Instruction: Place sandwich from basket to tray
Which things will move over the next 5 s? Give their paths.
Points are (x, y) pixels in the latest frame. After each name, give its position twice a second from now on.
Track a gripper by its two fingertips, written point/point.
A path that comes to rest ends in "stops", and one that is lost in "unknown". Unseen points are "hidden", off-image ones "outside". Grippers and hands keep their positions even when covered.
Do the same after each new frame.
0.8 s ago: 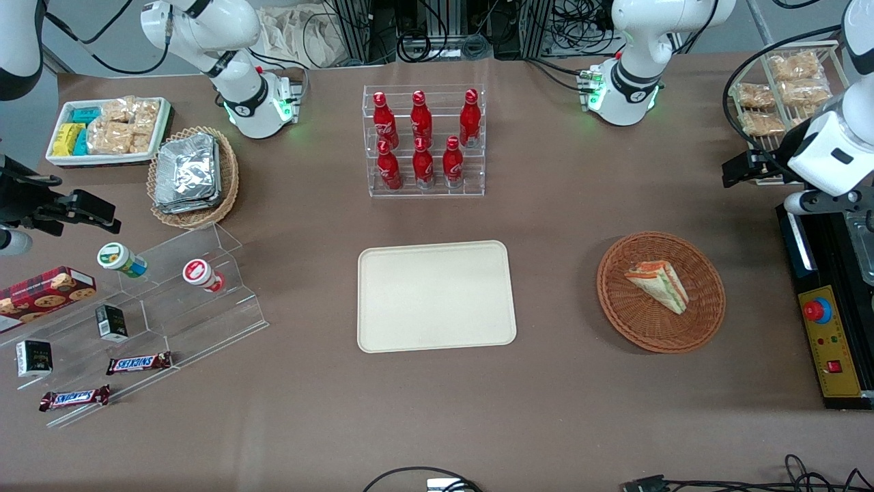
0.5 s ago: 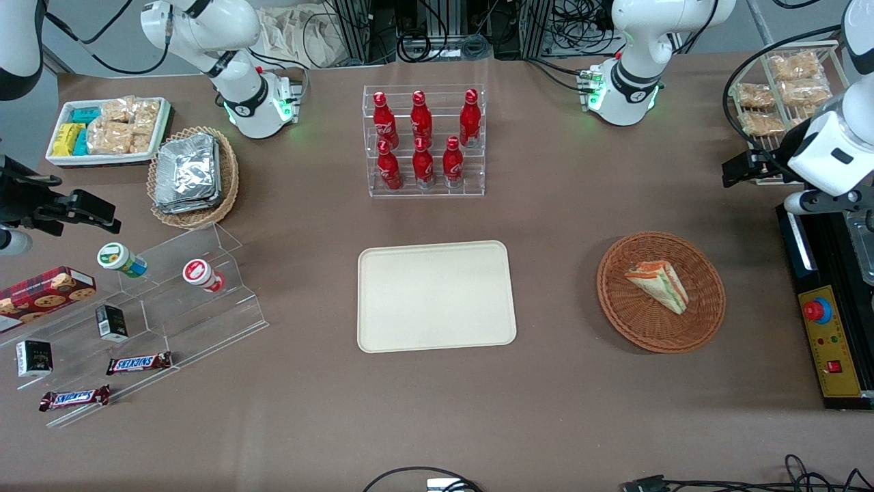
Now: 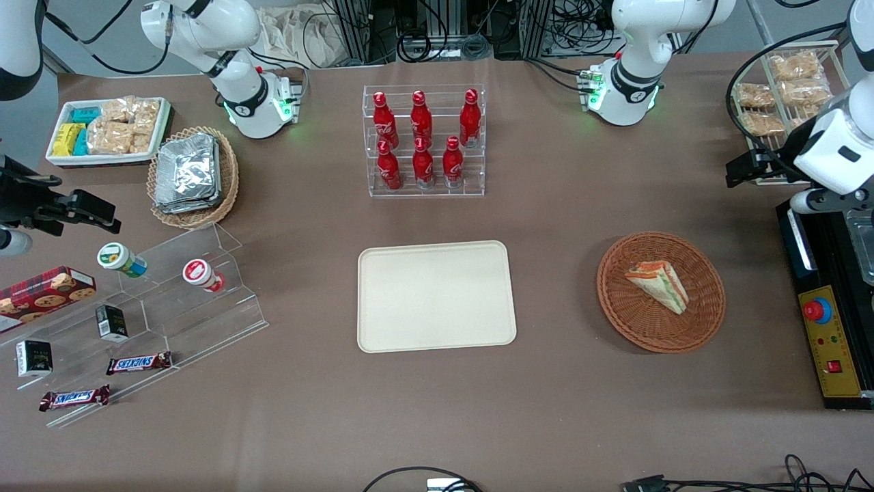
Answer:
wrapped triangular sandwich: (660, 284) (660, 284) (660, 284) (660, 284) (660, 284) (660, 284) (660, 284) (660, 284) (661, 282) (648, 281) (592, 284)
gripper: (731, 182)/(786, 177) (739, 206)/(788, 189) (727, 232)/(771, 213) (709, 255)/(744, 232) (682, 269)/(711, 244) (670, 282)/(697, 257) (660, 293)/(685, 268) (649, 290)/(667, 273) (659, 284)/(665, 279) (649, 272)/(656, 271) (588, 277)/(595, 277)

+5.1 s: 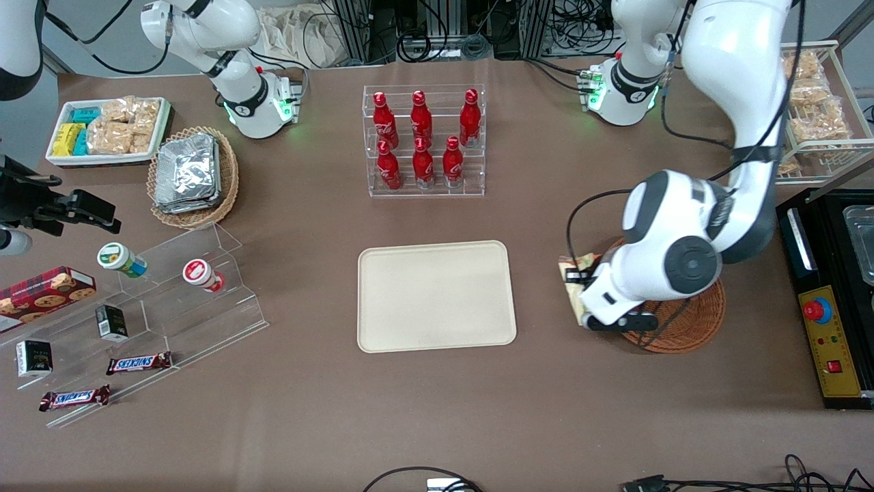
wrapped triangular sandwich: (580, 284) (521, 283) (509, 283) (498, 283) (489, 283) stops
gripper: (577, 279)/(584, 278) (523, 281)/(529, 280) (492, 277)/(499, 276) (485, 275)/(497, 275) (480, 287)/(517, 285) (583, 271)/(627, 267) (698, 209)/(756, 206) (697, 197)/(754, 193) (703, 188)/(758, 184) (706, 182)/(762, 177) (717, 181)/(774, 175)

